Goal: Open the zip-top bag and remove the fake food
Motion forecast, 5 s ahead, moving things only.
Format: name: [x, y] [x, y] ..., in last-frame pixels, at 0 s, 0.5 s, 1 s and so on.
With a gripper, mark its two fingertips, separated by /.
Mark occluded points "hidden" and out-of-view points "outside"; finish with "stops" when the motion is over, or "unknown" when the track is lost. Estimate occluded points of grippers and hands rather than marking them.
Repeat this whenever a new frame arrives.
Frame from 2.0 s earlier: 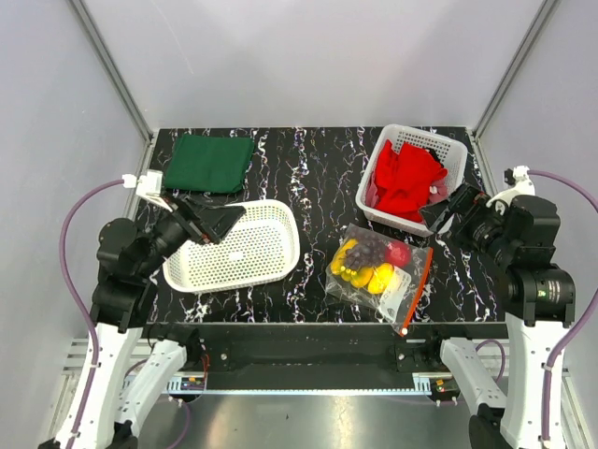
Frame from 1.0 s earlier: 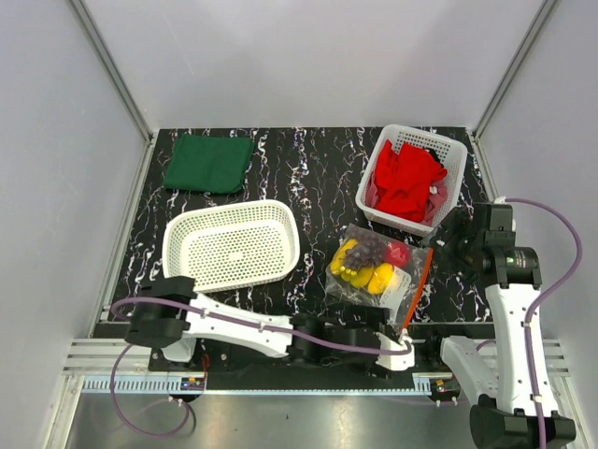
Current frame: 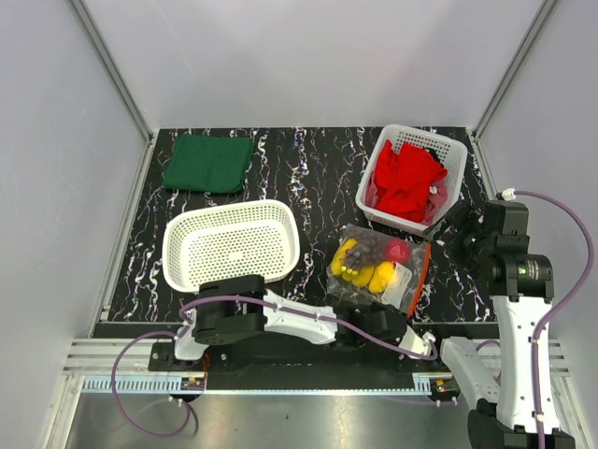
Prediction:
clear zip-top bag with orange zipper: [379, 273] [381, 256] [379, 250] [370, 251] [373, 250] [378, 249] [379, 248] [377, 247] [379, 247] [379, 249] [373, 254]
yellow fake pear: [381, 276] hidden [376, 258] [374, 254] [374, 248] [376, 254] [374, 258] [372, 256] [372, 257] [373, 258] [367, 258]
red fake apple: [396, 251] [394, 247] [394, 245] [391, 240] [396, 230] [395, 231] [397, 231] [400, 232] [400, 231] hidden hidden
yellow fake banana bunch: [352, 264] hidden [359, 256] [357, 257] [366, 261] [374, 263] [374, 264] [372, 262] [372, 262] [373, 264] [368, 268]
robot's left gripper: [392, 307]/[392, 307] [375, 253]/[375, 253] [375, 252]/[375, 252] [378, 248]/[378, 248] [360, 247]/[373, 268] [371, 241]/[385, 269] [377, 243]/[377, 243] [380, 237]/[380, 237] [387, 241]/[387, 241] [387, 242]/[387, 242] [366, 244]/[366, 244]
robot's right gripper: [426, 232]/[452, 255] [410, 230]/[432, 253] [407, 233]/[419, 262] [398, 250]/[405, 270] [400, 234]/[400, 234] [395, 228]/[395, 228] [393, 209]/[399, 224] [388, 224]/[397, 242] [385, 232]/[390, 244] [386, 237]/[386, 238] [388, 238]/[388, 238]

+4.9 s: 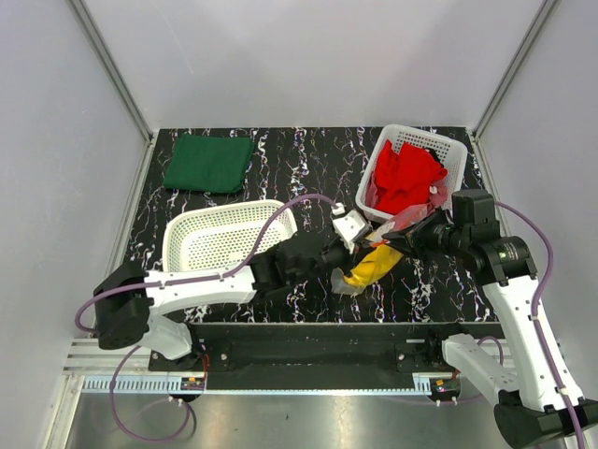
clear zip-top bag with orange zipper: [377, 252] [361, 261] [354, 260] [353, 260] [349, 261] [349, 261] [349, 261] [350, 254] [343, 249] [338, 257] [335, 259]
yellow fake pear: [372, 259] [355, 255] [344, 254] [341, 255] [340, 255] [339, 256] [338, 256] [337, 253] [334, 254] [328, 260] [324, 263]
red fake apple: hidden [389, 248] [378, 250] [377, 251] [377, 251] [377, 250] [377, 250] [374, 244] [348, 227] [342, 237] [340, 238]
yellow fake banana bunch: [373, 266] [354, 272] [345, 273] [344, 273] [345, 275] [345, 276] [346, 277] [348, 274] [353, 258] [347, 265] [343, 266]
robot's left gripper: [376, 245]/[376, 245] [340, 241]/[340, 241] [317, 241]/[317, 241] [320, 243]/[320, 243] [324, 245]/[324, 245] [325, 247]/[325, 247] [325, 247]/[325, 247] [316, 247]/[328, 262] [304, 203]/[321, 216] [339, 233]/[341, 234] [342, 242]/[344, 242]
robot's right gripper: [386, 239]/[386, 239] [397, 231]/[397, 231] [411, 228]/[411, 228] [411, 218]/[427, 234] [380, 244]/[391, 258] [378, 236]/[387, 250] [377, 233]/[385, 246] [375, 229]/[375, 229] [351, 220]/[351, 220] [345, 228]/[345, 228] [344, 225]/[344, 225]

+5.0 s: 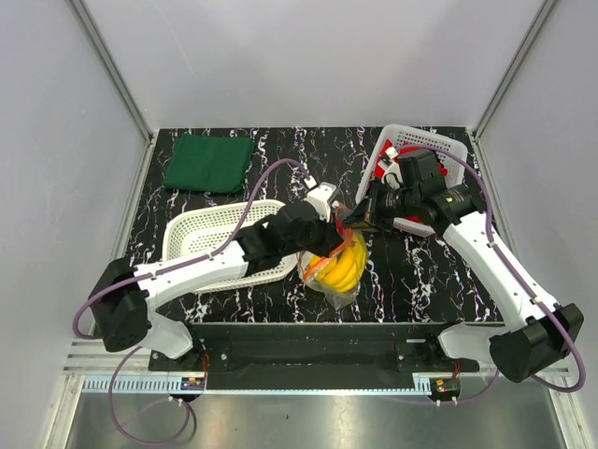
clear zip-top bag with orange zipper: [335, 259] [339, 257] [347, 253] [352, 253] [345, 264] [341, 270] [340, 271] [341, 271] [343, 268] stops
yellow fake pear: [323, 263] [324, 258] [334, 254] [340, 251] [330, 262] [324, 273] [324, 276] hidden [331, 240] [294, 224] [278, 242]
red fake apple: [340, 238] [341, 232] [351, 228] [356, 223] [350, 239] [345, 244] [345, 245] [346, 245] [346, 247] [349, 248] [351, 248]
yellow fake banana bunch: [343, 266] [346, 263] [353, 261] [359, 261] [355, 275] stops
robot's left gripper: [341, 241]/[343, 241] [324, 232]/[351, 243] [338, 227]/[357, 236] [346, 233]/[347, 234] [330, 247]/[341, 252] [317, 252]/[343, 268] [311, 258]/[332, 272] [313, 255]/[332, 269] [318, 234]/[340, 247] [281, 216]/[303, 228] [254, 224]/[274, 232]
robot's right gripper: [344, 225]/[344, 225] [346, 226]/[346, 226] [353, 223]/[353, 223] [353, 231]/[353, 231] [353, 243]/[353, 243] [353, 245]/[353, 245] [352, 246]/[352, 246] [353, 249]/[353, 249] [357, 248]/[357, 248] [363, 248]/[363, 248] [365, 247]/[365, 247]

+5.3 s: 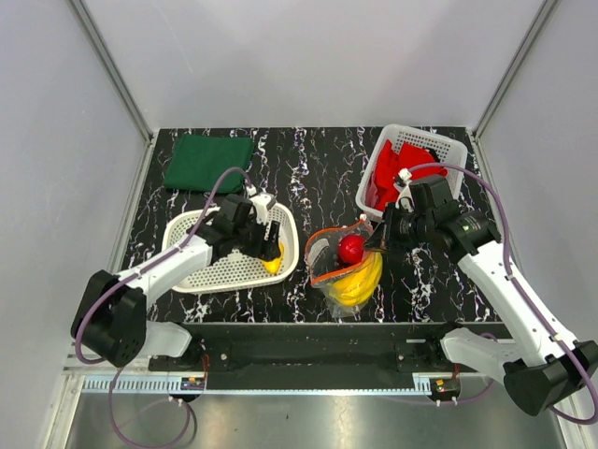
red fake apple: [351, 249] [351, 249] [351, 249] [350, 250] [355, 255] [361, 259] [359, 254] [337, 234] [280, 221] [220, 249] [225, 267]
robot's left gripper: [261, 247]/[279, 253] [258, 241]/[283, 251] [320, 232]/[326, 237] [337, 247]/[346, 249] [336, 255]/[363, 248] [348, 258]/[372, 246] [348, 251]/[368, 244] [330, 234]/[354, 237] [262, 202]/[285, 203] [206, 256]/[228, 246] [209, 272]/[238, 258]
robot's right gripper: [365, 247]/[365, 247] [364, 247]/[364, 247] [363, 247]/[363, 247] [362, 246]/[362, 246] [360, 246]/[360, 246] [359, 246]/[359, 246] [360, 246]/[360, 246] [376, 251]/[376, 251] stops

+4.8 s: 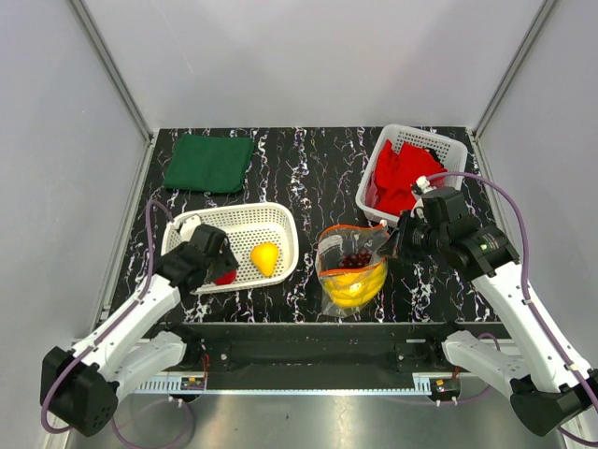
red fake apple: [223, 272] [227, 259] [230, 256] [231, 256] [231, 256] [231, 256] hidden [231, 256] stops
yellow fake banana bunch: [355, 283] [355, 283] [355, 284] [354, 285] [354, 287] [356, 291] [352, 281] [354, 263] [359, 253] [360, 233] [366, 219]
purple fake grapes: [355, 262] [355, 262] [355, 263] hidden hidden hidden hidden hidden hidden hidden [342, 270]
robot's left gripper: [210, 273]/[232, 262] [251, 238]/[269, 236] [348, 242]/[353, 255] [351, 267]/[352, 277] [352, 275]/[355, 294] [353, 285]/[357, 296] [347, 277]/[351, 286] [353, 257]/[360, 265] [355, 249]/[360, 260] [356, 219]/[363, 230] [359, 208]/[366, 214]
robot's right gripper: [380, 252]/[380, 252] [377, 254]/[377, 254] [373, 255]/[373, 255] [371, 255]/[371, 255] [375, 264]/[375, 264] [378, 268]/[378, 268] [386, 267]/[386, 267] [387, 256]/[387, 256] [384, 259]/[384, 259] [384, 261]/[384, 261] [379, 255]/[379, 255]

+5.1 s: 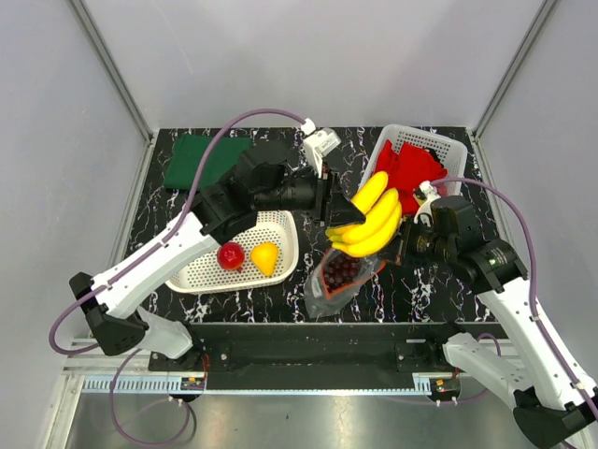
clear zip-top bag with orange zipper: [343, 275] [355, 272] [358, 272] [359, 272] [359, 272] [356, 272] [353, 271] [351, 270] [353, 272] stops
red fake apple: [231, 256] [231, 256] [233, 254] [238, 251] [242, 245] [242, 245] hidden [242, 245] stops
yellow fake banana bunch: [367, 218] [309, 211] [245, 217] [200, 250] [202, 260] stops
purple fake grapes: [342, 270] [356, 273] [359, 272] [361, 271] [361, 271] [358, 273] [351, 278] [344, 279] hidden hidden hidden
robot's left gripper: [358, 210]/[365, 216] [302, 202]/[309, 208] [213, 224]/[226, 222] [198, 247]/[210, 243] [189, 250]/[221, 239] [289, 218]/[305, 224] [371, 260]/[373, 261] [368, 257]/[368, 257] [361, 260]/[362, 260] [353, 267]/[367, 275] [354, 272]/[362, 277]
robot's right gripper: [380, 255]/[380, 255] [389, 256]/[389, 256] [393, 256]/[393, 256] [393, 256]/[393, 256] [392, 257]/[392, 257] [384, 257]/[384, 257] [378, 254]/[378, 254] [376, 250]/[376, 250] [376, 250]/[376, 250] [378, 261]/[378, 261] [380, 266]/[380, 266]

